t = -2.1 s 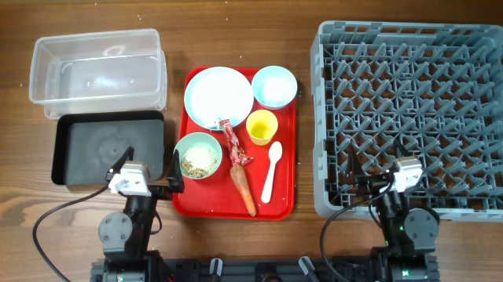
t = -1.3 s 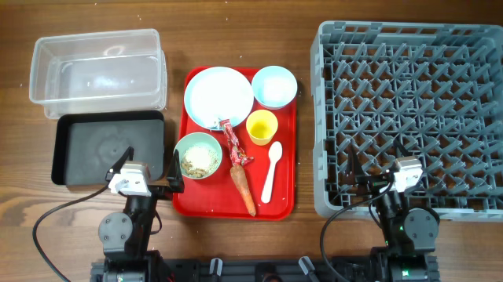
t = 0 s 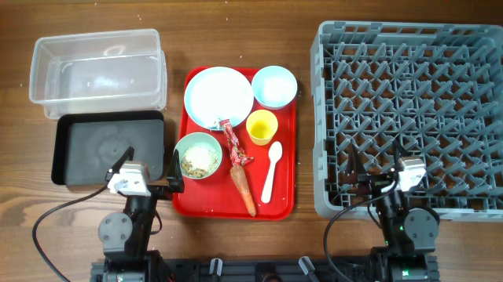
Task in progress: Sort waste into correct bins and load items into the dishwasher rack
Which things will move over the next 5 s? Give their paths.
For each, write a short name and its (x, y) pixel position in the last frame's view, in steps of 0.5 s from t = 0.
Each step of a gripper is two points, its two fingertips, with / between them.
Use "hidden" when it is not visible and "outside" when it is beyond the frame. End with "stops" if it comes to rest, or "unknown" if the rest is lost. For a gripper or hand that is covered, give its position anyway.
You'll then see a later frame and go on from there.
crumpled white paper: (211, 121) (211, 121) (211, 121) (211, 121) (211, 121) (211, 121) hidden hidden hidden (202, 110) (202, 110)
robot's left gripper: (133, 148)/(175, 151) (133, 146)/(174, 147) (128, 136)/(169, 130) (134, 132)/(175, 126) (171, 95)/(207, 94) (192, 104)/(220, 104) (203, 112)/(221, 113) (207, 114)/(213, 115) (199, 97)/(208, 97) (139, 59)/(148, 57) (185, 97)/(199, 96)
robot's right gripper: (352, 146)/(392, 141) (355, 138)/(396, 134) (355, 123)/(396, 122) (351, 127)/(392, 127) (351, 127)/(392, 127) stops

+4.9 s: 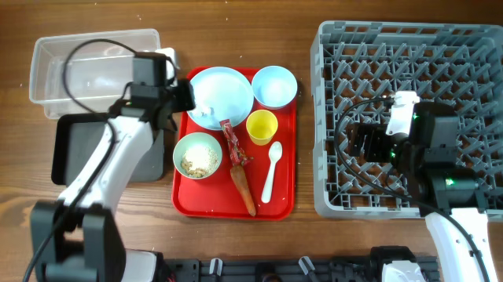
crumpled white paper: (202, 110) (202, 110) (202, 110) hidden hidden hidden hidden (110, 81) stops
robot's left gripper: (179, 91)/(192, 89) (191, 110)/(207, 109) (202, 109)/(202, 109) (167, 63)/(169, 62) (116, 68)/(138, 61) (153, 81)/(172, 76) (207, 110)/(229, 110) (219, 123)/(241, 124) (224, 124)/(243, 125) (224, 123)/(241, 124) (231, 125)/(232, 125)

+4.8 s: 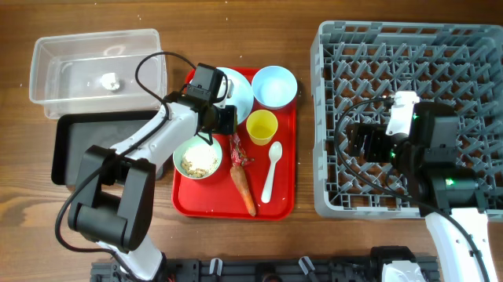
red candy wrapper: (237, 143) (234, 143) (231, 133) (230, 141) (229, 146) (230, 146) (230, 144) (197, 120) (152, 89) (134, 78) (133, 80)
robot's left gripper: (227, 124)/(237, 125) (232, 123)/(232, 123) (227, 114)/(227, 114) (221, 111)/(222, 111) (217, 115)/(236, 116) (222, 120)/(239, 121) (232, 124)/(232, 124) (181, 60)/(181, 60) (96, 42)/(110, 36) (137, 55)/(152, 50) (217, 94)/(231, 94)

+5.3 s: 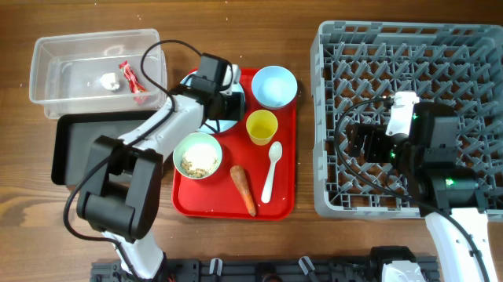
yellow cup: (262, 127) (263, 128) (263, 128) (262, 121) (259, 108) (281, 99) (301, 100) (303, 100) (303, 100) (306, 101) (316, 104)
robot's left gripper: (233, 108)/(246, 109) (235, 109)/(250, 110) (236, 107)/(252, 108) (251, 128)/(259, 129) (247, 112)/(247, 112) (272, 100)/(272, 100) (295, 104)/(295, 104) (296, 106)/(296, 106) (296, 106)/(296, 106) (295, 104)/(297, 103) (247, 116)/(258, 112)
robot's right gripper: (348, 129)/(388, 129) (348, 129)/(388, 129) (348, 129)/(388, 129) (348, 129)/(388, 129) (352, 126)/(393, 128) (304, 124)/(324, 108) (301, 124)/(310, 100) (304, 121)/(309, 103) (304, 117)/(310, 96) (305, 114)/(309, 98) (310, 111)/(323, 103)

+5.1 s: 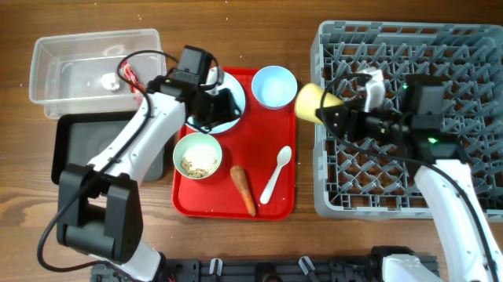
yellow cup: (318, 104) (396, 117) (472, 145) (467, 152) (458, 155) (455, 154) stops
robot's left gripper: (230, 118)/(243, 115) (195, 111)/(210, 107) (192, 112)/(207, 109) stops
robot's right gripper: (319, 112)/(334, 108) (403, 106)/(428, 114) (468, 136)/(487, 155) (465, 145)/(484, 169) (461, 141)/(483, 170) (457, 132)/(472, 154) (454, 139)/(457, 143) (468, 151)/(472, 156) (438, 133)/(444, 139) (428, 143)/(435, 150) (447, 140)/(456, 149)

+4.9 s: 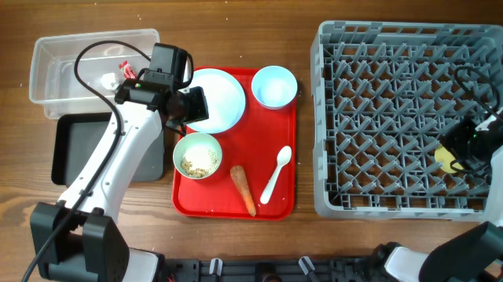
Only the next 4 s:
white plastic spoon: (276, 173) (276, 173) (276, 173) (276, 173) (276, 174) (277, 175) (280, 164) (314, 136) (336, 131)
robot's left gripper: (191, 113)/(206, 109) (189, 113)/(209, 109) (178, 123)/(201, 118) (132, 137)/(155, 121) (128, 139)/(151, 122) stops
robot's right gripper: (447, 143)/(454, 151) (397, 110)/(412, 118) (307, 135)/(328, 131) (274, 165)/(297, 163) (268, 175)/(288, 175) (276, 175)/(282, 175) (276, 168)/(279, 168) (317, 123)/(320, 123) (336, 131)/(339, 131)

